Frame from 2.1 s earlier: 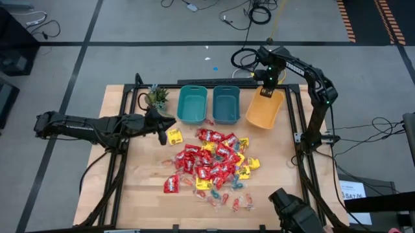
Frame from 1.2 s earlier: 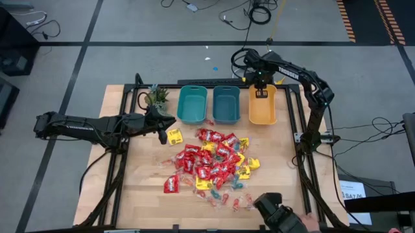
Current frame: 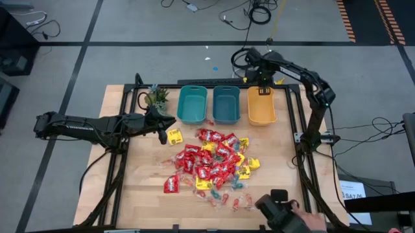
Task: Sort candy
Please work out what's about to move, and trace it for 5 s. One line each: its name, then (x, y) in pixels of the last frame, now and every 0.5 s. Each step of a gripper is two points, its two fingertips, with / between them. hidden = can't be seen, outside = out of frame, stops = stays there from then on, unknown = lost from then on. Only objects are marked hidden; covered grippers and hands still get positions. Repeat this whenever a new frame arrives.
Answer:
robot's right gripper: (263, 84)/(263, 80) (267, 74)/(270, 71) (259, 94)/(262, 91) (253, 124)/(256, 121) (254, 143)/(256, 139) (250, 144)/(253, 141) (247, 141)/(256, 136) (234, 143)/(245, 136) (242, 154)/(254, 150) (251, 163)/(263, 160) (252, 162)/(260, 161)

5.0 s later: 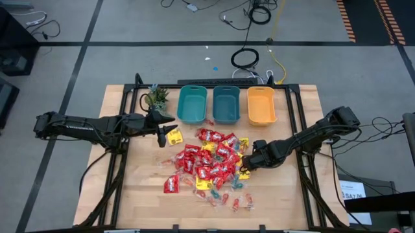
yellow candy packet: hidden hidden hidden (231, 96) (228, 96) (226, 99) (226, 102) (226, 102) hidden hidden (222, 105)
robot's right gripper: (252, 162)/(260, 161) (261, 158)/(261, 158) (249, 114)/(249, 114) (232, 90)/(233, 90) (229, 92)/(234, 90) (224, 94)/(230, 91) (226, 95)/(232, 91) (224, 96)/(232, 89) (225, 100)/(232, 88) (223, 106)/(230, 94) (218, 114)/(226, 105)

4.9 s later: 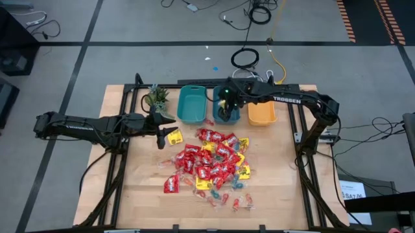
yellow candy packet: (222, 104) (221, 108) (221, 108) (220, 108) (219, 107) (219, 106) (219, 106) (219, 107) (221, 105) (222, 103) (222, 115)
robot's left gripper: (176, 121)/(178, 127) (176, 121)/(178, 127) (179, 118)/(181, 124) (192, 103)/(194, 109) (206, 102)/(207, 109) (212, 102)/(213, 109) (212, 104)/(213, 110) (212, 107)/(212, 108) (213, 107)/(213, 107) (217, 103)/(217, 103) (221, 99)/(221, 102)
robot's right gripper: (219, 113)/(226, 103) (216, 114)/(225, 109) (215, 114)/(224, 109) (214, 116)/(222, 109) (213, 116)/(220, 107) (212, 115)/(218, 106) (212, 115)/(218, 106) (211, 114)/(217, 106) (216, 101)/(223, 94) (223, 92)/(231, 86) (227, 98)/(236, 93)

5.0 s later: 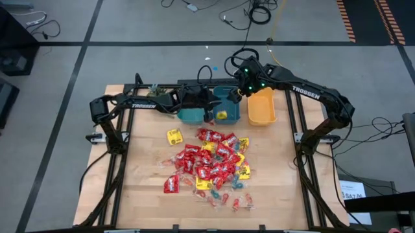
robot's left gripper: (221, 99)/(221, 102) (211, 98)/(212, 102) (185, 115)/(184, 120) (170, 127)/(170, 132) (170, 133)/(170, 138) stops
robot's right gripper: (227, 98)/(236, 93) (235, 100)/(245, 94) (240, 118)/(252, 113) (235, 143)/(247, 141) (230, 146)/(241, 144) (230, 148)/(242, 147) (234, 148)/(238, 147) (234, 144)/(235, 144) (242, 131)/(244, 131) (262, 107)/(263, 107) (261, 104)/(268, 102)

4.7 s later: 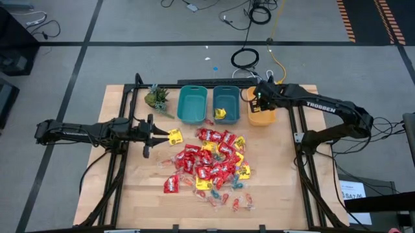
yellow candy packet: (239, 143) (239, 143) (239, 144) (239, 144) (239, 145) hidden hidden hidden (219, 98) (225, 105) (228, 107)
robot's right gripper: (262, 105)/(265, 104) (260, 104)/(268, 102) (257, 115)/(264, 113) (244, 140)/(252, 137) (239, 148)/(246, 145) (243, 146)/(243, 145) (244, 136)/(244, 136) (224, 102)/(224, 102) (226, 100)/(228, 99) (227, 101)/(233, 98) (230, 101)/(238, 98)

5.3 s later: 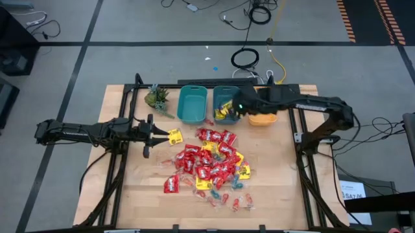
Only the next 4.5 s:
red candy packet: (189, 165) (189, 165) (189, 165) (189, 165) (189, 165) (189, 165) (189, 168) (190, 171) (189, 155) (188, 127)
robot's left gripper: (170, 134)/(169, 139) (170, 134)/(170, 139) (170, 130)/(170, 138) (169, 129)/(170, 137) (183, 139)/(184, 147) (188, 154)/(190, 162) (183, 157)/(185, 163) (186, 165)/(186, 165) (190, 162)/(190, 163) (186, 124)/(186, 124)
robot's right gripper: (239, 108)/(247, 105) (242, 128)/(250, 125) (242, 142)/(250, 139) (236, 167)/(242, 163) (252, 159)/(256, 154) (264, 153)/(267, 146) (265, 152)/(268, 145) stops

